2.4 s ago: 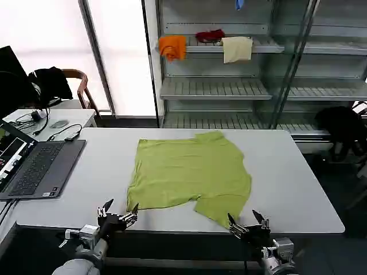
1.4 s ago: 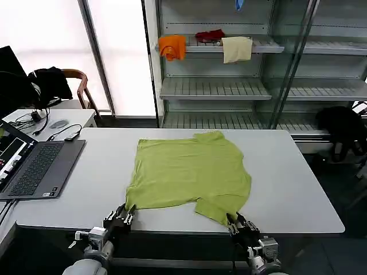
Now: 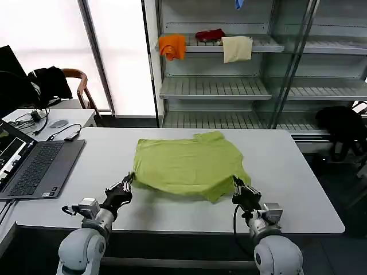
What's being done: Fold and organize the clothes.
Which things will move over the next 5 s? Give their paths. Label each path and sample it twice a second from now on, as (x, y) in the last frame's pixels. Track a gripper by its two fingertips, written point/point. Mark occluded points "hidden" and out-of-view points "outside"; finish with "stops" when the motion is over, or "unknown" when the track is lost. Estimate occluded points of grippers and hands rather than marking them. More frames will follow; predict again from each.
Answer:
green T-shirt: (190, 166) (189, 162) (188, 160) (188, 160) (188, 160) (188, 160) (188, 160) (189, 161) (189, 164) (183, 173) (177, 183)
robot's left gripper: (133, 174)/(133, 174) (135, 165)/(135, 165) (134, 164)/(134, 164) (125, 168)/(142, 167) (119, 169)/(136, 169) (124, 177)/(142, 178) (133, 180)/(135, 180) (138, 182)/(138, 182) (138, 181)/(138, 181) (129, 191)/(129, 191) (115, 205)/(115, 205)
robot's right gripper: (233, 170)/(233, 170) (230, 159)/(230, 159) (227, 152)/(227, 152) (219, 151)/(236, 150) (225, 152)/(243, 152) (231, 171)/(249, 170) (239, 177)/(239, 177) (239, 179)/(239, 179) (236, 181)/(236, 181) (232, 190)/(232, 190) (230, 203)/(230, 203)

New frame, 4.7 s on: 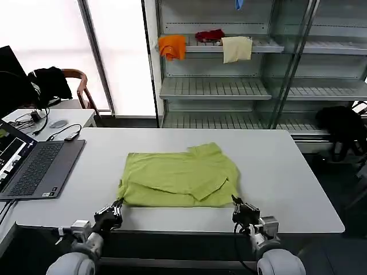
green T-shirt: (181, 178) (175, 187) (175, 187) (174, 188) (174, 188) (174, 188) (174, 187) (172, 186) (171, 186) (169, 188) (168, 190)
robot's left gripper: (123, 198)/(123, 198) (113, 208)/(113, 208) (92, 204)/(114, 201) (95, 178)/(116, 177) (113, 159)/(132, 161) (115, 157)/(132, 159) (117, 160)/(132, 162) (126, 163)/(126, 163) (125, 162)/(125, 162) (121, 156)/(121, 156) (119, 163)/(119, 163)
robot's right gripper: (232, 195)/(232, 195) (221, 208)/(240, 204) (227, 199)/(249, 196) (219, 166)/(239, 163) (206, 149)/(224, 147) (205, 146)/(221, 145) (204, 149)/(217, 147) (209, 151)/(209, 151) (207, 150)/(207, 150) (201, 146)/(201, 146) (201, 158)/(201, 158)

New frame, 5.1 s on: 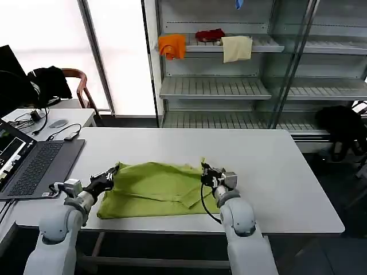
green T-shirt: (167, 190) (167, 194) (167, 197) (167, 197) (167, 198) (167, 198) (168, 198) (166, 196) (143, 191) (119, 187) (127, 188)
robot's left gripper: (119, 166)/(119, 166) (116, 175)/(117, 175) (116, 181)/(116, 181) (104, 182)/(122, 187) (99, 182)/(118, 186) (94, 192)/(114, 191) (107, 197)/(111, 197) (113, 197)/(113, 197) (95, 181)/(95, 181) (59, 160)/(59, 160) (93, 160)/(93, 160)
robot's right gripper: (202, 162)/(202, 162) (207, 172)/(207, 172) (209, 178)/(209, 178) (205, 185)/(224, 181) (215, 177)/(235, 174) (214, 161)/(235, 160) (216, 158)/(236, 157) (217, 158)/(238, 157) (223, 159)/(244, 159) (230, 165)/(250, 164) (232, 167)/(252, 167)

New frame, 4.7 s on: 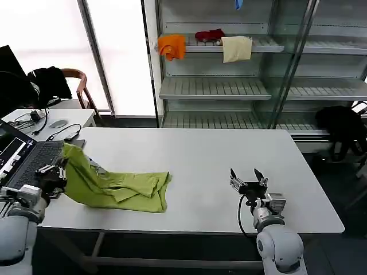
green T-shirt: (113, 186) (136, 188) (138, 189) (136, 191) (137, 191) (138, 191) (138, 191) (138, 191) (138, 191) (131, 188) (113, 183)
robot's left gripper: (62, 158)/(62, 158) (115, 162)/(115, 162) (148, 172)/(149, 172) (153, 178)/(171, 187) (164, 183)/(181, 191) (150, 168)/(170, 174) (105, 171)/(125, 172) (101, 182)/(120, 182) (107, 186)/(119, 186) (117, 188)/(117, 188) (107, 179)/(107, 179)
robot's right gripper: (231, 166)/(251, 166) (231, 167)/(252, 167) (227, 167)/(247, 167) (226, 169)/(246, 169) (226, 169)/(246, 169) (227, 169)/(247, 168) (225, 169)/(246, 168) (224, 169)/(244, 168) (224, 169)/(244, 167) (225, 169)/(245, 167) (227, 168)/(247, 167)

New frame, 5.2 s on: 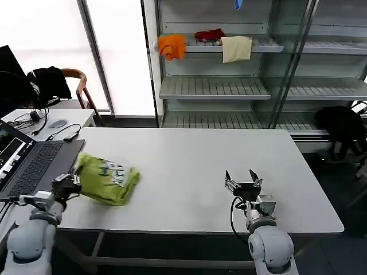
green T-shirt: (106, 180) (72, 163) (102, 175) (122, 177) (141, 180) (161, 183) (161, 183) (161, 183) (165, 183) (175, 182) (184, 182)
robot's left gripper: (92, 171)/(92, 171) (59, 145)/(59, 145) (104, 162)/(104, 162) (143, 164)/(143, 165) (172, 161)/(190, 172) (175, 159)/(195, 168) (145, 156)/(167, 161) (140, 163)/(162, 166) (134, 166)/(155, 169) (133, 168)/(154, 171) (134, 170)/(155, 172)
robot's right gripper: (226, 168)/(247, 167) (226, 170)/(246, 169) (231, 173)/(252, 173) (228, 172)/(249, 171) (224, 172)/(245, 170) (212, 173)/(232, 171) (190, 172)/(207, 173) (185, 172)/(185, 172) (187, 174)/(187, 174) (201, 172)/(201, 172) (211, 169)/(228, 169)

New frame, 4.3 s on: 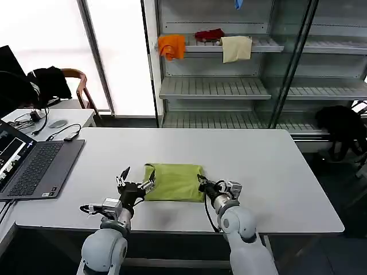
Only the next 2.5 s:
green T-shirt: (172, 182) (180, 182) (189, 182) (197, 182) stops
robot's left gripper: (133, 167)/(154, 170) (133, 169)/(154, 171) (133, 171)/(154, 173) (128, 172)/(149, 174) (124, 173)/(145, 173) (124, 176)/(144, 176)
robot's right gripper: (194, 173)/(194, 173) (215, 170)/(215, 170) (216, 171)/(233, 169) (235, 176)/(254, 172) (248, 175)/(268, 171) (251, 175)/(273, 171)

